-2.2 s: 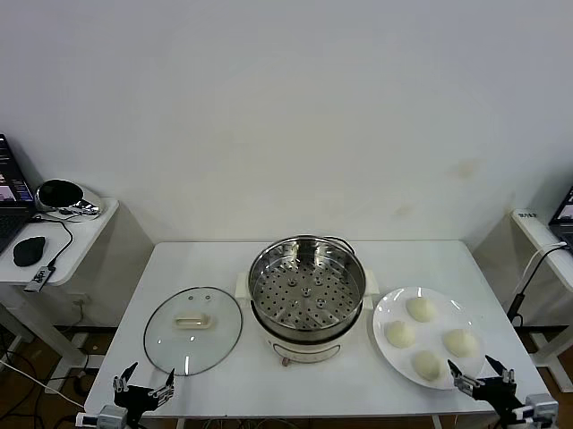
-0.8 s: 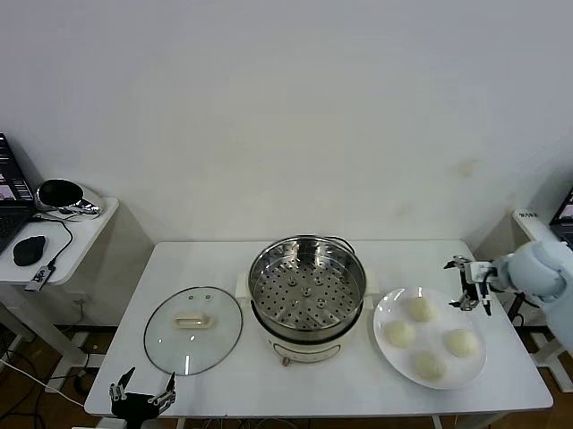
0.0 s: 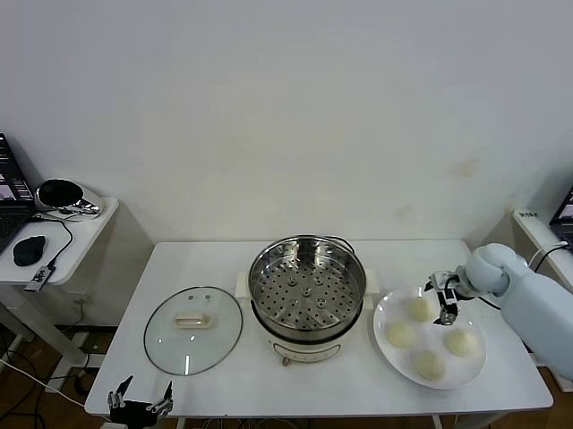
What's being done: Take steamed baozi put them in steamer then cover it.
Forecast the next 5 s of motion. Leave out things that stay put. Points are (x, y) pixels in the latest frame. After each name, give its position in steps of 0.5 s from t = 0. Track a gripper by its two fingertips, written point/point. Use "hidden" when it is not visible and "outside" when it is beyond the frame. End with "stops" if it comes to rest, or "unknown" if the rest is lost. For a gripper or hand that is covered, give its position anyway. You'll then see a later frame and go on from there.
white baozi: (421, 308) (421, 308) (421, 308) (419, 288) (401, 272) (362, 263) (323, 253) (300, 251) (302, 260) stops
robot's right gripper: (425, 291)/(432, 322) (420, 293)/(426, 323) (422, 297)/(426, 319) (423, 281)/(426, 300) (388, 232)/(392, 252) (326, 212)/(336, 230) (292, 234)/(309, 248) (294, 252)/(314, 260) (295, 260)/(314, 265) (287, 256)/(317, 266) (311, 227)/(338, 249)

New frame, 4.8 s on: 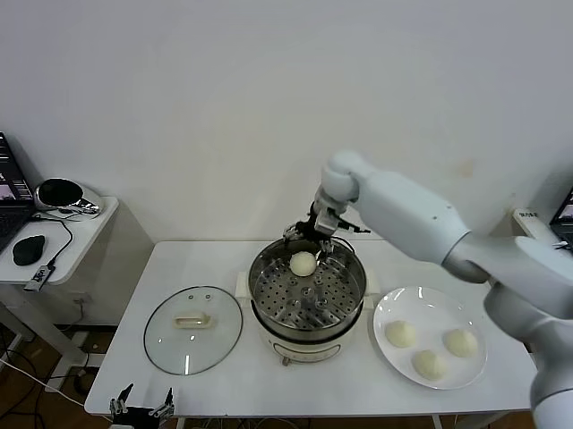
white baozi: (400, 333) (400, 333) (400, 333) (400, 333) (400, 333) (400, 333) (400, 333) (400, 333) (402, 331) (406, 316) (403, 279)
robot's left gripper: (134, 382)/(173, 385) (139, 375)/(178, 379) (140, 377)/(179, 383) (140, 379)/(179, 384) (142, 382)/(180, 386) (142, 384)/(180, 388) (142, 384)/(180, 389) (143, 386)/(180, 390) (144, 386)/(182, 390) (145, 382)/(184, 387) (145, 374)/(183, 378)
robot's right gripper: (292, 240)/(322, 255) (359, 229)/(377, 259) (412, 264)/(421, 297) (416, 293)/(424, 326) (411, 310)/(418, 342) (403, 317)/(408, 349) (402, 318)/(407, 350) (400, 319)/(404, 348) (404, 317)/(407, 341) (411, 305)/(414, 327) (409, 258)/(410, 280)

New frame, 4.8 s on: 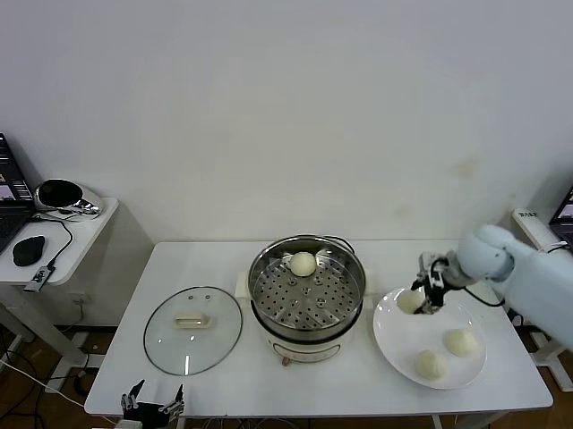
white baozi: (411, 301) (390, 246) (323, 241) (281, 272) (274, 290) stops
robot's left gripper: (145, 378)/(184, 382) (140, 368)/(179, 373) (136, 366)/(175, 369) (132, 362)/(173, 364) (136, 361)/(176, 363) (136, 360)/(177, 362) (136, 363)/(177, 366) (143, 361)/(183, 365) (140, 365)/(180, 369) (141, 368)/(181, 372) (140, 370)/(179, 374)
robot's right gripper: (414, 279)/(416, 302) (382, 227)/(383, 249) (316, 238)/(318, 260) (281, 266)/(284, 287) (274, 280)/(278, 301) (278, 270)/(285, 301) (326, 244)/(334, 276) (403, 268)/(413, 302) (426, 311)/(439, 345) (432, 335)/(445, 370) (430, 345)/(442, 379)

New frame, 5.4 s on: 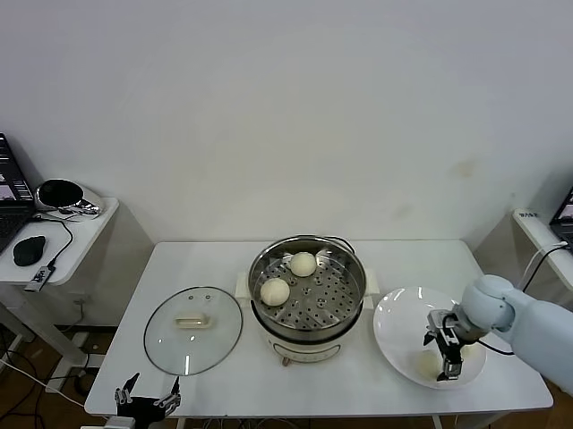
white baozi: (430, 365) (431, 362) (428, 334) (384, 276) (329, 258) (305, 277) (302, 300) (303, 311) stops
robot's left gripper: (140, 371)/(180, 375) (141, 372)/(180, 375) (145, 367)/(184, 371) (144, 362)/(182, 366) (137, 361)/(177, 363) (133, 360)/(174, 361) (136, 360)/(176, 361) (136, 361)/(176, 363) (136, 361)/(176, 363) (141, 353)/(181, 355) (150, 349)/(189, 352)
robot's right gripper: (427, 347)/(439, 381) (427, 352)/(435, 377) (426, 319)/(432, 343) (374, 250)/(384, 273) (308, 250)/(331, 263) (287, 282)/(313, 284) (291, 306)/(317, 303) (293, 317)/(318, 314) (288, 304)/(324, 304) (336, 252)/(363, 278) (412, 261)/(422, 294)

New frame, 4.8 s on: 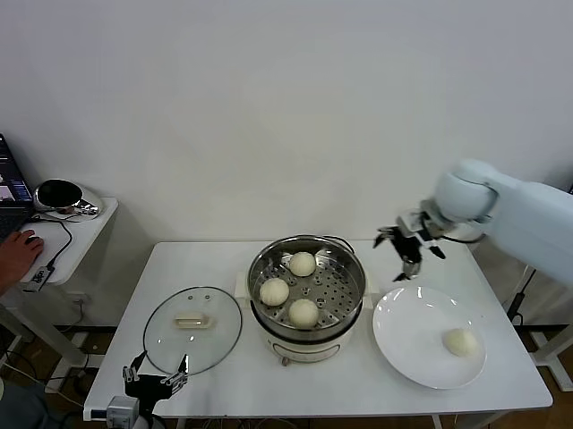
white baozi: (460, 342) (460, 342) (460, 342) (460, 341) (461, 338) (461, 334) (443, 313) (398, 265) (346, 258) (326, 273) (328, 281)
robot's left gripper: (148, 349)/(188, 353) (151, 354)/(190, 358) (148, 360)/(188, 363) (148, 361)/(187, 364) (149, 362)/(188, 365) (151, 363)/(189, 366) (155, 358)/(193, 362) (149, 348)/(189, 351) (143, 343)/(183, 346) (146, 342)/(186, 344) (148, 343)/(188, 345)
robot's right gripper: (388, 251)/(403, 283) (433, 282)/(441, 315) (454, 312)/(463, 345) (461, 324)/(470, 357) (460, 327)/(468, 359) (459, 331)/(463, 353) (447, 302)/(451, 324) (391, 253)/(393, 275) (340, 250)/(343, 271) (325, 266)/(329, 286) (329, 273)/(333, 293)

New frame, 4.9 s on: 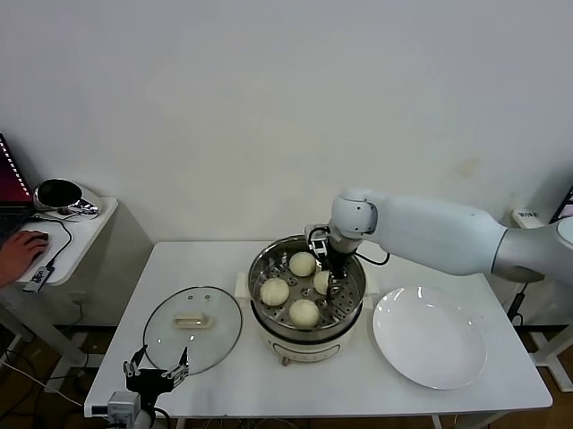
robot's left gripper: (148, 343)/(188, 345) (150, 344)/(189, 346) (152, 341)/(191, 343) (157, 335)/(196, 338) (172, 325)/(210, 328) (169, 309)/(208, 313) (164, 294)/(199, 309) (177, 301)/(192, 323) (178, 300)/(186, 322) (178, 297)/(185, 318) (179, 288)/(185, 309)
robot's right gripper: (328, 273)/(332, 293) (332, 271)/(337, 294) (339, 254)/(343, 285) (341, 226)/(337, 258) (379, 192)/(355, 217) (431, 223)/(400, 230) (460, 274)/(428, 271) (466, 288)/(434, 282) (471, 291)/(439, 284) (471, 294)/(439, 286) (471, 298)/(439, 290)

